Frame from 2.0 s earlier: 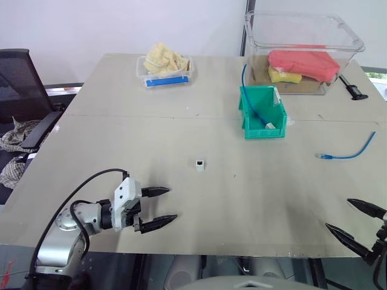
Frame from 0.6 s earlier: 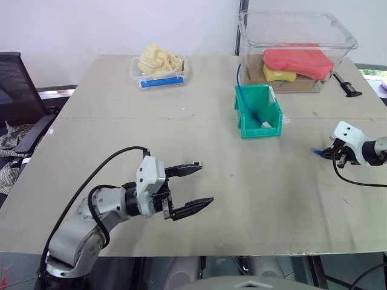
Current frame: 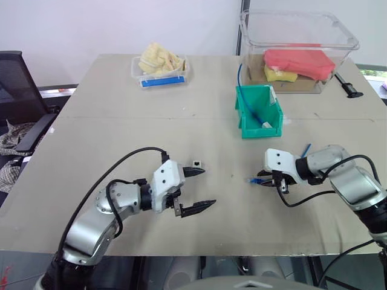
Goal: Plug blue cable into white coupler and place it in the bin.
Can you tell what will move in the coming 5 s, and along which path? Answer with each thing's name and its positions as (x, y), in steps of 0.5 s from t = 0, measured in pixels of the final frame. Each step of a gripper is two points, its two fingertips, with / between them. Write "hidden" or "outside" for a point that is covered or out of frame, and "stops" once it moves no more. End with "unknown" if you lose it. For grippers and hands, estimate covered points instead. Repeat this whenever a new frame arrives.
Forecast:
blue network cable: (285, 173) (288, 176) (288, 176) (288, 176) (288, 176) (291, 177) (299, 137) (305, 120) (315, 114) (310, 117) (296, 120)
left gripper: (206, 170)/(216, 201) (229, 160)/(236, 187) (247, 165)/(250, 191) (250, 182)/(252, 186) (253, 172)/(255, 197) (258, 181)/(259, 185) (264, 146)/(265, 150) (259, 138)/(260, 143) (259, 132)/(259, 139) (232, 120)/(242, 144) (192, 159)/(197, 179)
right gripper: (257, 174)/(258, 184) (285, 181)/(279, 206) (322, 196)/(308, 217) (323, 197)/(310, 220) (321, 190)/(305, 221) (322, 189)/(306, 221) (308, 167)/(284, 181) (279, 149)/(270, 154) (261, 130)/(257, 132) (258, 132)/(254, 134) (247, 137)/(244, 140)

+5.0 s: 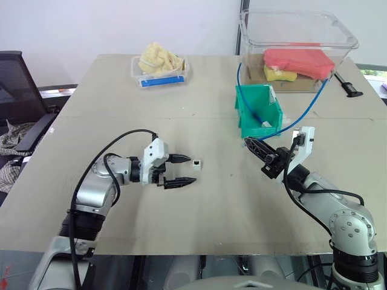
blue network cable: (296, 120) (298, 121) (285, 101) (248, 101) (238, 108) (229, 111) (225, 114) (221, 119) (220, 120) (219, 117) (233, 58)
white coupler: (199, 165) (197, 165) (224, 162) (238, 159) (237, 159) (238, 159) (238, 160) (237, 161) (236, 161) (238, 159) (263, 102)
left gripper: (192, 159)/(197, 179) (200, 160)/(204, 173) (229, 161)/(230, 168) (241, 157)/(242, 164) (240, 157)/(241, 164) (241, 158)/(242, 164) (241, 158)/(242, 165) (239, 159)/(241, 166) (239, 159)/(241, 166) (241, 157)/(242, 164) (268, 104)/(270, 108)
right gripper: (247, 137)/(244, 140) (249, 139)/(246, 141) (248, 141)/(245, 144) (240, 143)/(239, 147) (233, 149)/(232, 153) (235, 149)/(233, 153) (235, 150)/(234, 155) (233, 153)/(232, 158) (233, 151)/(232, 159) (264, 149)/(254, 168) (309, 146)/(282, 161)

